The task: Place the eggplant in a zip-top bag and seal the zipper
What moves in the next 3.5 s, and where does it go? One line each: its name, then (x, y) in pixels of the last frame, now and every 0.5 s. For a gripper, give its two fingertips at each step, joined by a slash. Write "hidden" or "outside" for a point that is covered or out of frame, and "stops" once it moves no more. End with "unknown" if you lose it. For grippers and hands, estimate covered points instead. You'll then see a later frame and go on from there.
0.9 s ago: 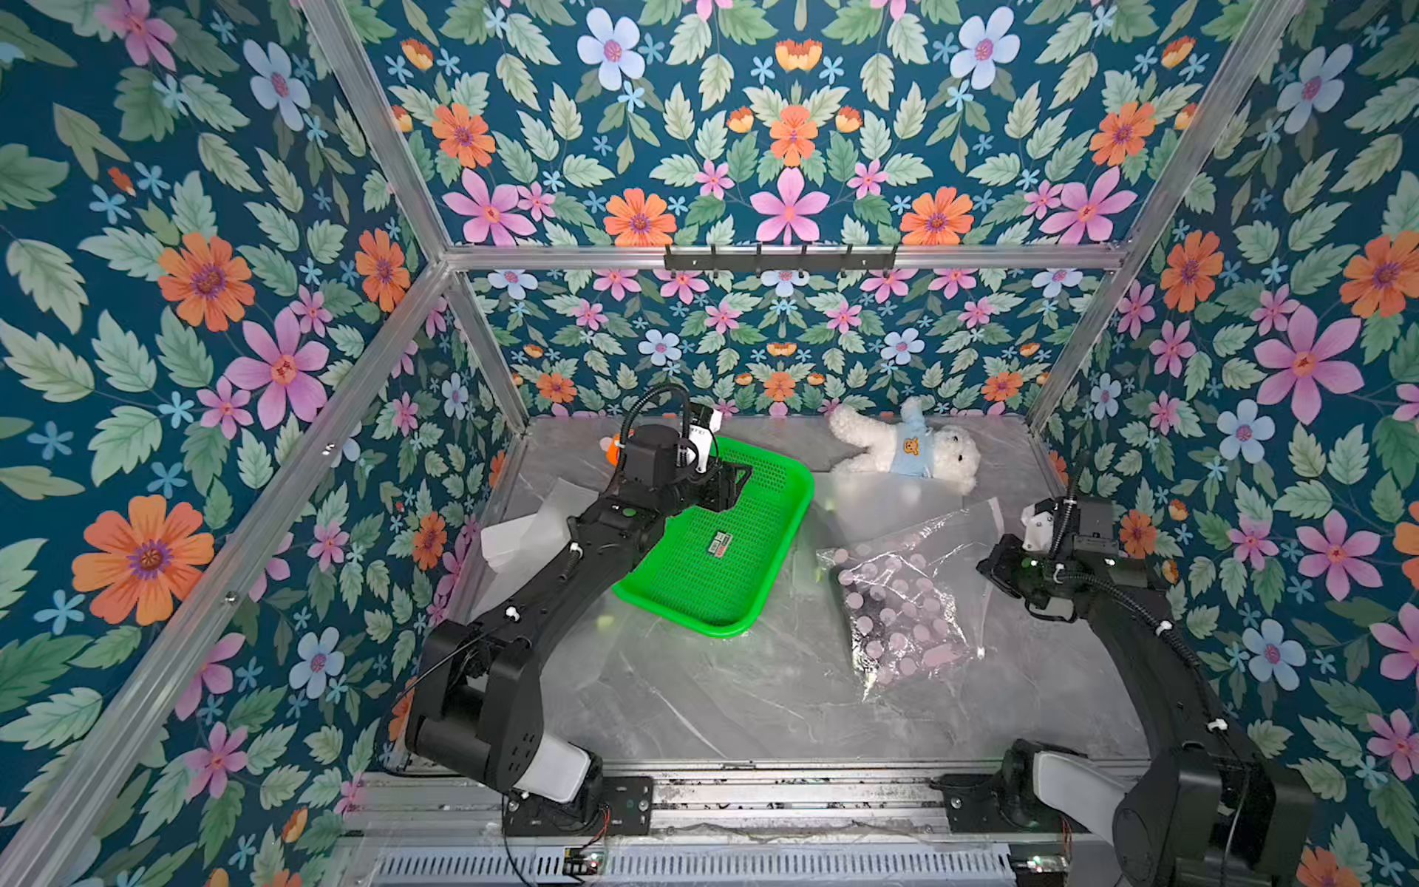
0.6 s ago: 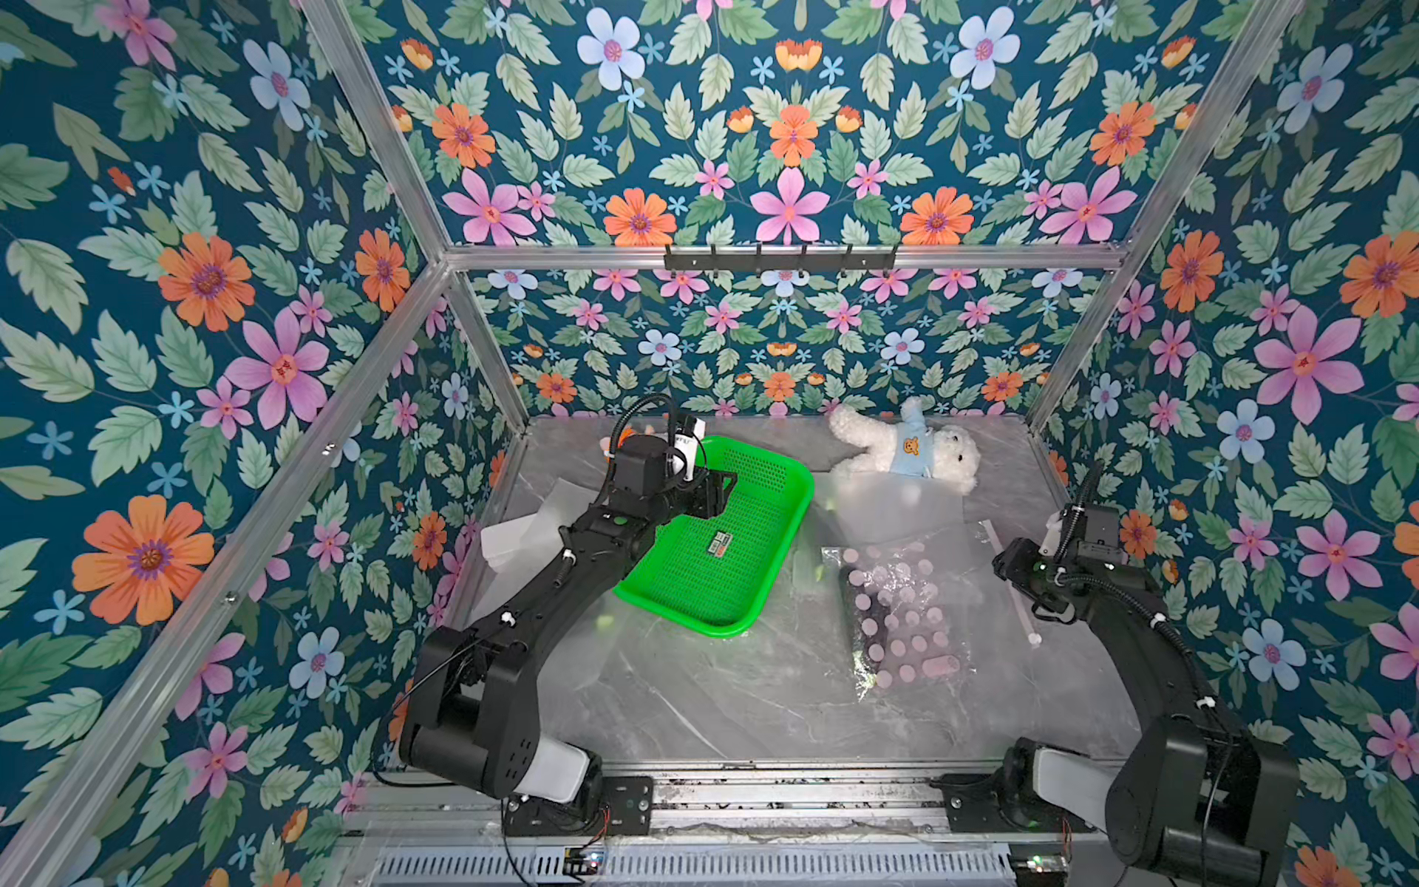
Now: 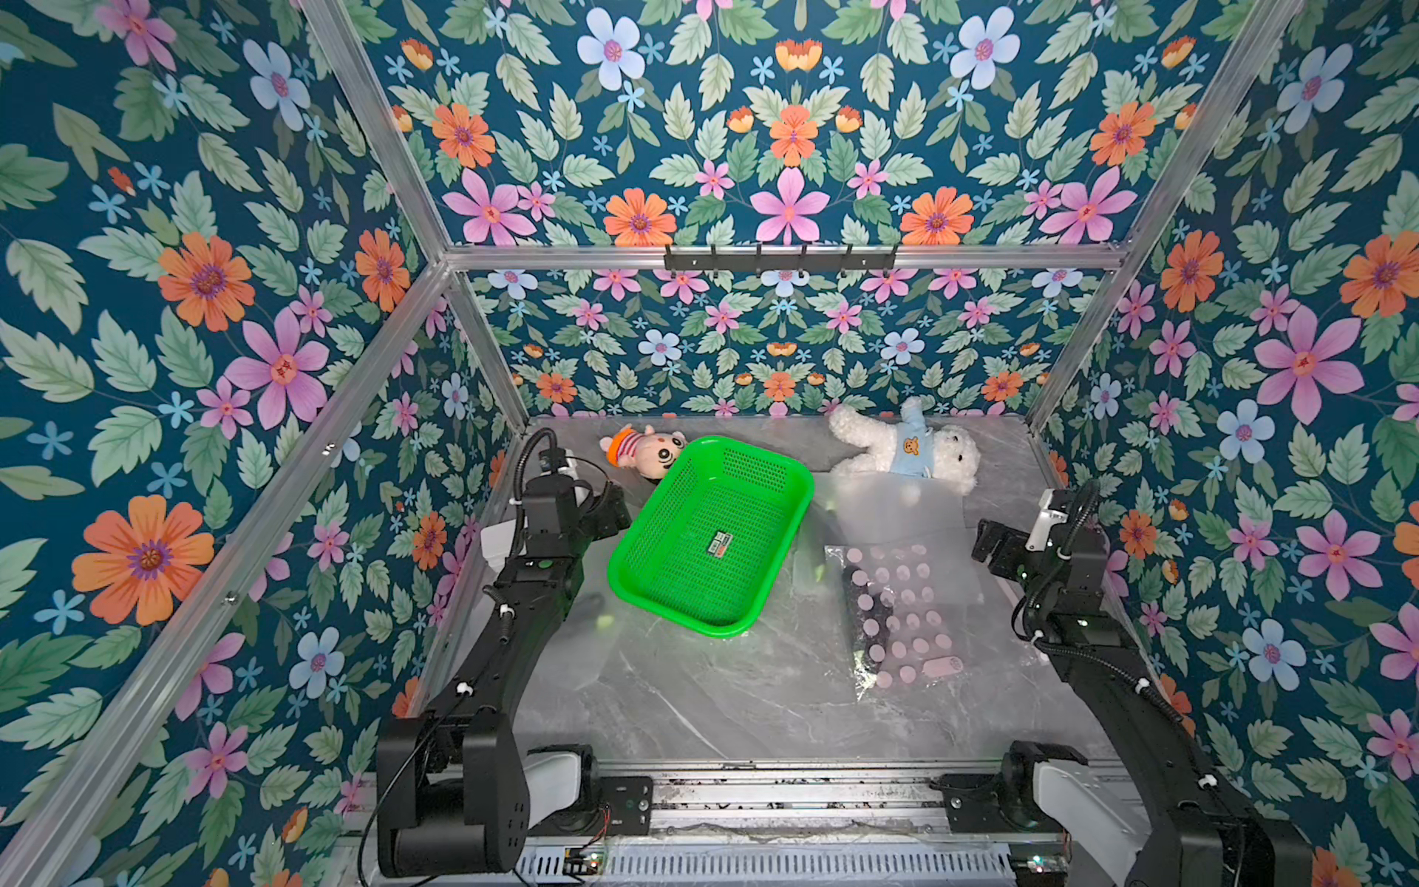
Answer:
green plastic basket: (714, 534) (714, 534) (718, 517) (726, 522) (735, 527) stops
robot's left gripper: (576, 504)/(622, 492) (532, 568)/(584, 546) (552, 550)/(605, 538) stops
robot's right gripper: (983, 523)/(1038, 540) (972, 535)/(1025, 552) (972, 535)/(1025, 552) (970, 543)/(1024, 557) (952, 540)/(1005, 550) stops

